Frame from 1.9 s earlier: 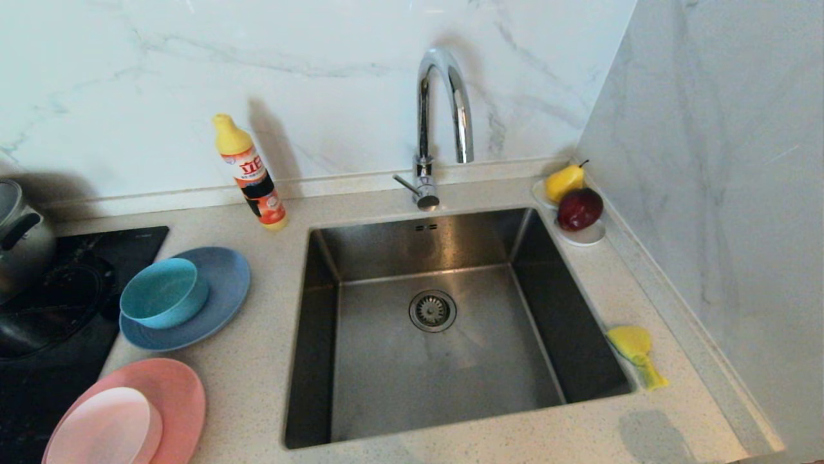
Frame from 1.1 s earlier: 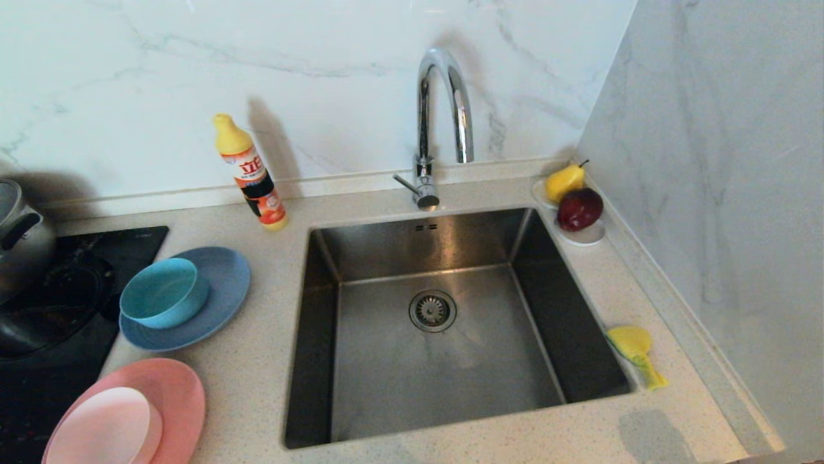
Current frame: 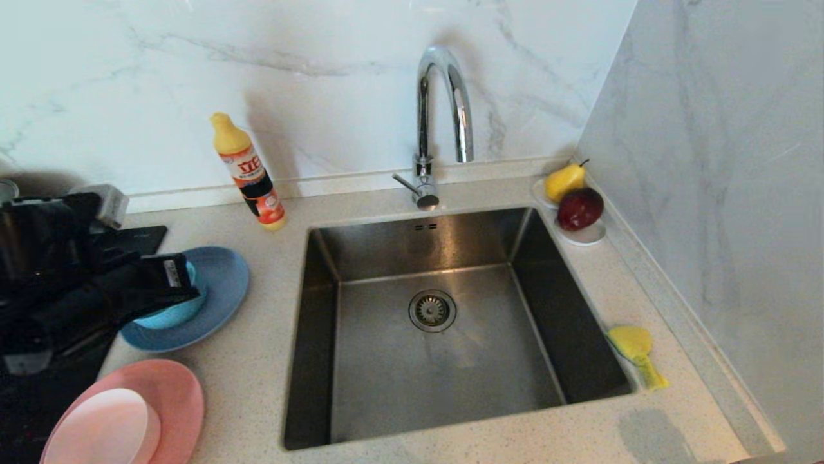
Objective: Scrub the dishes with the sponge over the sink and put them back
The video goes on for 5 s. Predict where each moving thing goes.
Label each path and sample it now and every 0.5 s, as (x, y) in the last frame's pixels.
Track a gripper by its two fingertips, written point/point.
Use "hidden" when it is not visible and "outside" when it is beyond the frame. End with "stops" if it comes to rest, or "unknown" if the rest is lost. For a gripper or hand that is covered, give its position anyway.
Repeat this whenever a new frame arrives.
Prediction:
robot's left gripper: (178, 260)/(178, 260) (198, 258)/(230, 254) (203, 237)/(253, 231) (217, 220)/(270, 214) (231, 211)/(283, 204) (238, 200)/(289, 193) (244, 194)/(294, 187) (250, 192)/(298, 185) (251, 187)/(299, 181) (261, 184)/(290, 180) (263, 183)/(286, 179)

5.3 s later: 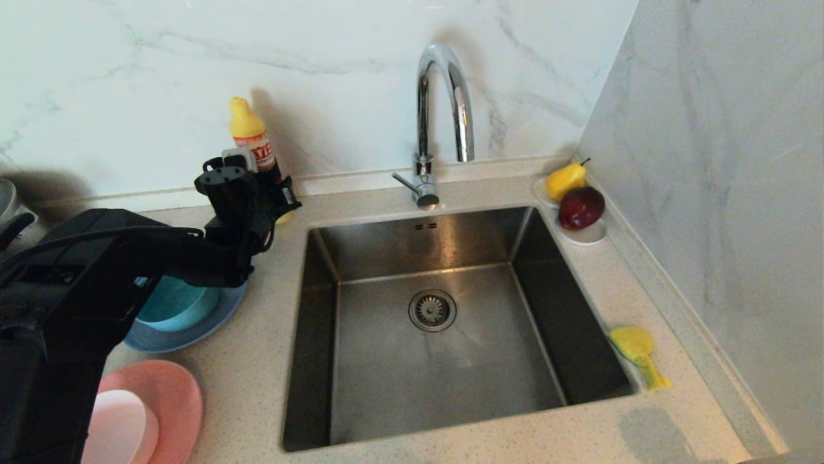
yellow and orange dish soap bottle: (261, 161) (250, 151) (204, 98) (124, 48) (97, 43) (180, 34) (335, 18) (508, 22) (636, 66) (673, 139) (668, 210)
robot's left gripper: (260, 181)/(284, 178) (251, 174)/(275, 169) (217, 136)/(246, 131) (142, 85)/(185, 82) (127, 76)/(178, 94) (205, 57)/(254, 88) (335, 19)/(384, 57) (455, 8)/(499, 56) (550, 41)/(588, 91) (582, 133)/(609, 178) (577, 198)/(596, 237)

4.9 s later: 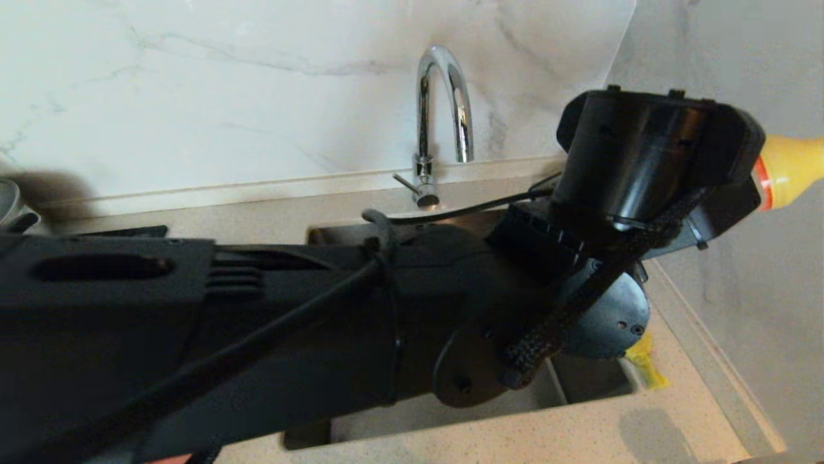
yellow and orange dish soap bottle: (676, 200) (648, 239) (620, 279) (595, 315) (580, 337) (570, 338) (565, 335) (565, 337) (562, 330) stops
robot's left gripper: (577, 184)/(598, 224) (570, 226)/(585, 262) (550, 264)/(561, 296) (535, 287)/(542, 317) (528, 306)/(530, 336) (518, 306)/(517, 334) (518, 306)/(516, 333) (517, 309)/(515, 337) (514, 297)/(515, 324) stops

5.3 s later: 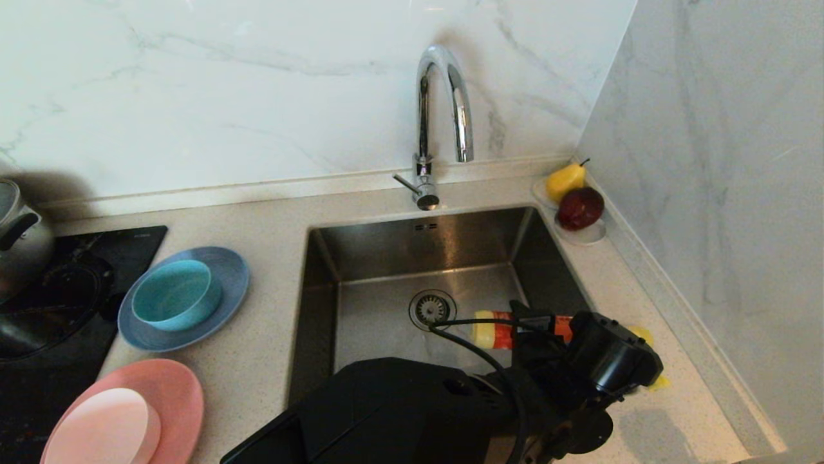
yellow and orange dish soap bottle: (560, 333) (560, 333) (561, 330) (573, 309) (592, 281) (632, 185) (624, 71) (435, 29) (304, 15) (261, 44) (218, 72)
robot's left gripper: (513, 302)/(512, 329) (513, 302)/(513, 329) (513, 302)/(513, 328) (520, 284)/(524, 310) (532, 263)/(546, 289) (554, 196)/(585, 220) (541, 90)/(589, 112) outside outside (170, 12)/(214, 0) (195, 111)/(230, 104)

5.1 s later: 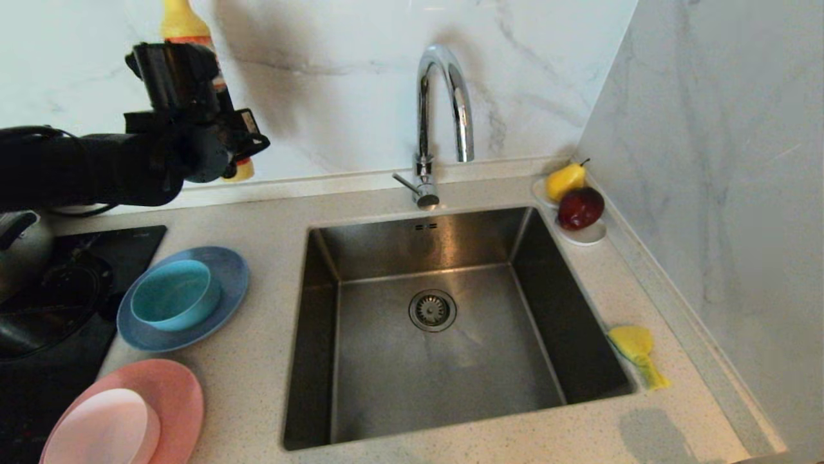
yellow and orange dish soap bottle: (206, 80) (242, 132) (257, 151) (263, 160) (265, 164) (264, 166) (263, 167) (261, 166) (260, 168) (253, 170) (253, 171)
robot's left gripper: (208, 133)/(240, 126) (232, 171)/(260, 164) (246, 184)/(271, 176) (252, 188)/(275, 179) (251, 186)/(274, 177) (252, 191)/(275, 182) (250, 192)/(273, 183) (249, 191)/(272, 181) (248, 193)/(275, 182) (239, 192)/(279, 175) (228, 178)/(276, 158)

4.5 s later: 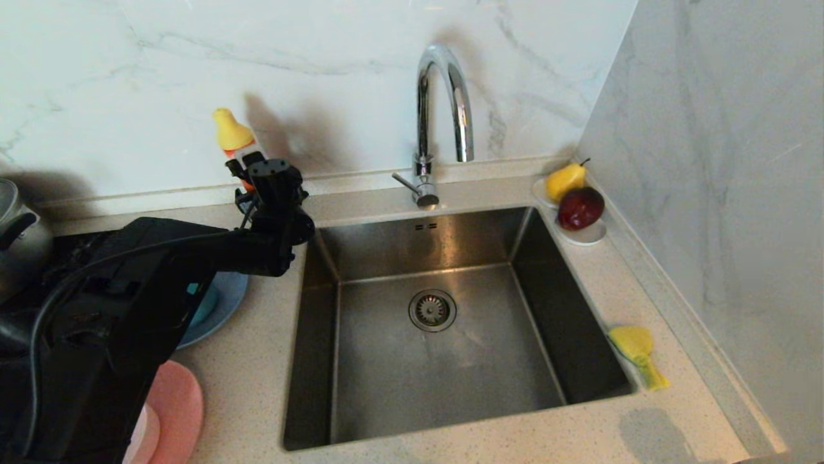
robot's left gripper: (237, 191)/(279, 174) (228, 177)/(276, 157) (220, 157)/(272, 135) (181, 105)/(243, 78) (118, 28)/(172, 12) (175, 31)/(177, 31) (278, 103)/(279, 102) (351, 118)/(352, 117) (386, 143)/(387, 143) (390, 158)/(391, 157) (394, 168)/(394, 167)

